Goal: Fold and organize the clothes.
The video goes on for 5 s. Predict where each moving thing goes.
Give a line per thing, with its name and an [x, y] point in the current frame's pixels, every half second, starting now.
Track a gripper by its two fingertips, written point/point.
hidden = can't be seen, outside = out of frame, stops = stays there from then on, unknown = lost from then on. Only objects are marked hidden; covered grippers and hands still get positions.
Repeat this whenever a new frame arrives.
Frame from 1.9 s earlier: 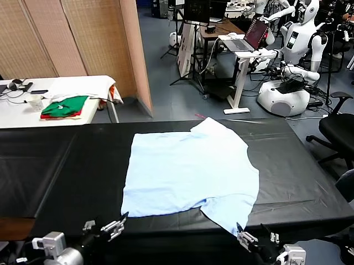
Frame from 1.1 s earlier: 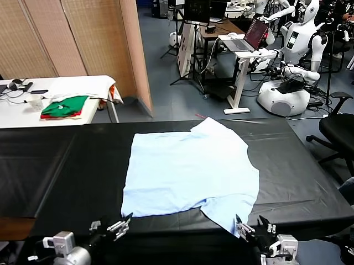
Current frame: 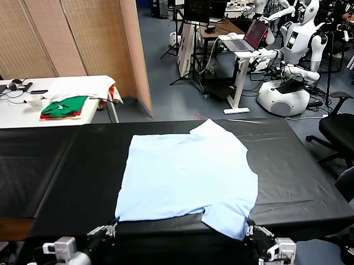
light blue T-shirt: [191, 177] [190, 182] [189, 169] [188, 165] [188, 165] [188, 165] [189, 165] [188, 167] [185, 171] [180, 179] [177, 184]
left gripper: [119, 218]/[117, 218] [112, 211]/[110, 212] [116, 189]/[113, 190] [123, 177]/[121, 178] [126, 182]/[117, 183] [129, 188]/[114, 189] [132, 194]/[111, 194] [123, 194]/[114, 195] [116, 199]/[114, 200] [110, 210]/[107, 211] [106, 211]/[89, 212]
right gripper: [246, 218]/[248, 219] [246, 223]/[248, 224] [242, 188]/[245, 189] [237, 166]/[240, 167] [240, 173]/[248, 174] [242, 181]/[256, 181] [245, 188]/[263, 188] [251, 191]/[259, 191] [253, 197]/[256, 197] [250, 204]/[253, 203] [242, 203]/[255, 201]

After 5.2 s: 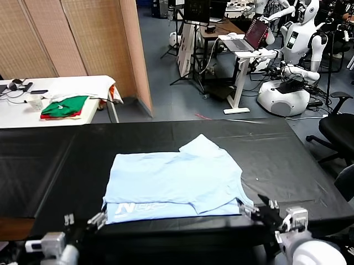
light blue T-shirt: [177, 184] [177, 184] [177, 184] [177, 184] [177, 184] [177, 182] [176, 182] [177, 188] [176, 192] stops
left gripper: [106, 205]/[75, 205] [121, 170]/[95, 170] [125, 158]/[105, 158] [125, 157]/[110, 158] [123, 156]/[116, 157] [120, 154]/[118, 153] [115, 157]/[114, 156] [111, 172]/[109, 170] [110, 191]/[108, 190] [116, 185]/[101, 184] [122, 178]/[95, 177]
right gripper: [236, 198]/[258, 194] [226, 160]/[246, 157] [216, 148]/[233, 145] [210, 147]/[222, 144] [209, 146]/[216, 143] [214, 142]/[216, 140] [220, 142]/[222, 140] [229, 156]/[231, 154] [232, 180]/[235, 178] [230, 176]/[242, 174] [228, 173]/[249, 169]

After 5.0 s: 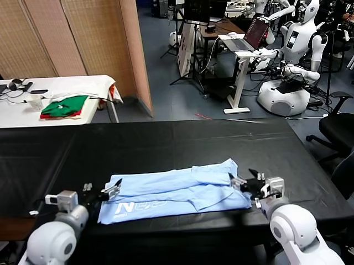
light blue T-shirt: [175, 192] [175, 192] [175, 192] [175, 192] [174, 191] [173, 190] [173, 190] [172, 190] [156, 190] [124, 190] [141, 190]
left gripper: [122, 178]/[95, 177] [119, 180]/[103, 179] [116, 182]/[110, 180] [114, 183]/[107, 183] [112, 184]/[95, 186] [110, 185]/[84, 189] [110, 190]/[97, 192] [108, 194]/[105, 195] [90, 191]/[87, 191] [68, 179]/[65, 179] [125, 180]/[122, 179]
right gripper: [228, 173]/[249, 169] [231, 170]/[243, 167] [233, 168]/[238, 166] [234, 167]/[240, 165] [234, 168]/[248, 166] [235, 168]/[256, 167] [234, 168]/[254, 166] [232, 168]/[254, 166] [233, 167]/[254, 166] [233, 171]/[255, 171] [238, 176]/[261, 176]

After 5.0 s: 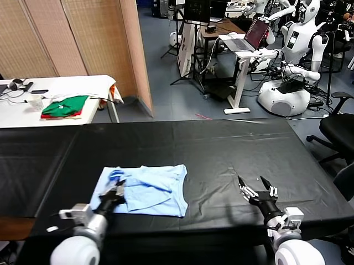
light blue T-shirt: [141, 190] [149, 190] [150, 190] [150, 190] [150, 190] [150, 190] [150, 190] [150, 190] [151, 190] [127, 189] [66, 176]
left gripper: [125, 180]/[122, 179] [160, 178]/[155, 178] [175, 181]/[168, 181] [184, 181]/[169, 180] [157, 168]/[133, 167] [134, 172]/[109, 174] [130, 175]/[115, 182] [127, 178]/[118, 185] [123, 183]/[120, 185] [97, 177]/[95, 179] [50, 154]/[47, 156]
right gripper: [238, 176]/[261, 176] [240, 178]/[262, 179] [235, 179]/[257, 179] [223, 178]/[244, 175] [194, 180]/[212, 170] [189, 188]/[206, 176] [200, 174]/[220, 168] [205, 169]/[226, 165] [205, 169]/[226, 165] [216, 171]/[237, 168] [214, 172]/[235, 170]

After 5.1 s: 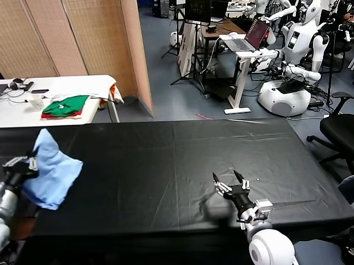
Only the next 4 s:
light blue T-shirt: [50, 172] [93, 186] [115, 190] [128, 190] [140, 189] [151, 188] [158, 187] [164, 186] [169, 185]
left gripper: [38, 148]/[34, 150] [120, 174]/[117, 175] [144, 171]/[130, 168] [138, 168]/[119, 167] [129, 167]/[105, 168] [121, 167]/[92, 169] [119, 175]/[90, 177] [118, 182]/[88, 186] [117, 188]/[87, 192]
right gripper: [213, 172]/[234, 170] [212, 177]/[233, 174] [181, 192]/[199, 189] [178, 192]/[191, 190] [181, 190]/[188, 188] [184, 188]/[187, 187] [203, 187]/[214, 186] [221, 187]/[240, 185] [235, 187]/[260, 184]

